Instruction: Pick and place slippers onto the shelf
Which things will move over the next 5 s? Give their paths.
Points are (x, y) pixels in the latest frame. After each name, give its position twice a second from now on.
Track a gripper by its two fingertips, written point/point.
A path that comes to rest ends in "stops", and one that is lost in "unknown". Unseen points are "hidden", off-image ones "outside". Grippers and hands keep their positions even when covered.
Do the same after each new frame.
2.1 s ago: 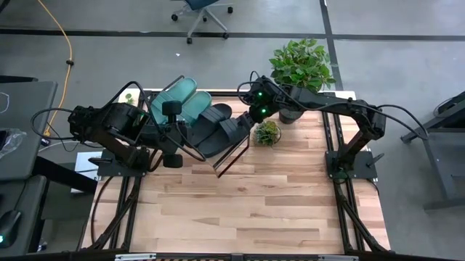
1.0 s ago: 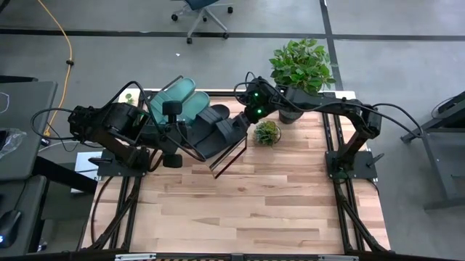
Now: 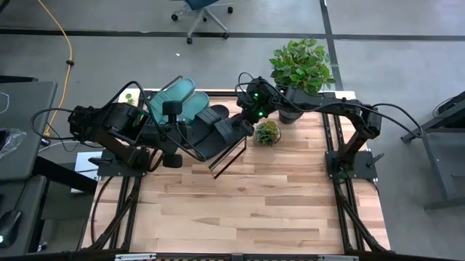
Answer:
robot's left gripper: (192, 134)/(192, 134) (192, 134)/(192, 134) (192, 134)/(192, 134) (192, 134)/(192, 134) (192, 134)/(192, 134) (192, 134)/(192, 134) (192, 134)/(192, 134) (192, 134)/(192, 134) (192, 131)/(192, 131) (165, 115)/(165, 115) (175, 126)/(175, 126)
robot's right gripper: (233, 126)/(233, 126) (231, 126)/(231, 126) (233, 126)/(233, 126) (234, 130)/(234, 129) (235, 131)/(236, 128) (237, 118)/(241, 115) (245, 118)/(248, 116) (242, 121)/(246, 118) (246, 116)/(249, 113) (272, 127)/(274, 124) (283, 136)/(283, 136)

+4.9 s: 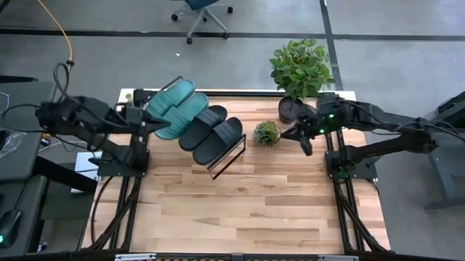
robot's left gripper: (171, 123)/(171, 123) (178, 124)/(178, 124) (178, 132)/(178, 132) (175, 136)/(175, 136) (173, 138)/(173, 138) (178, 146)/(178, 146) (181, 154)/(181, 154) stops
robot's right gripper: (280, 137)/(280, 137) (290, 135)/(290, 135) (291, 129)/(291, 129) (291, 127)/(291, 127) (292, 128)/(292, 128) (292, 128)/(292, 128) (292, 128)/(292, 128) (292, 129)/(292, 129) (298, 133)/(298, 133) (308, 126)/(308, 126) (302, 129)/(302, 129)

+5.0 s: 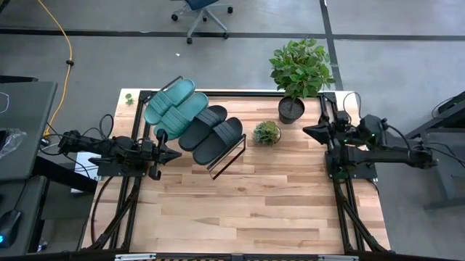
robot's right gripper: (302, 129)/(302, 129) (300, 130)/(300, 130) (294, 137)/(294, 137) (293, 136)/(293, 136) (291, 138)/(291, 138) (290, 139)/(290, 139) (288, 143)/(288, 143) stops

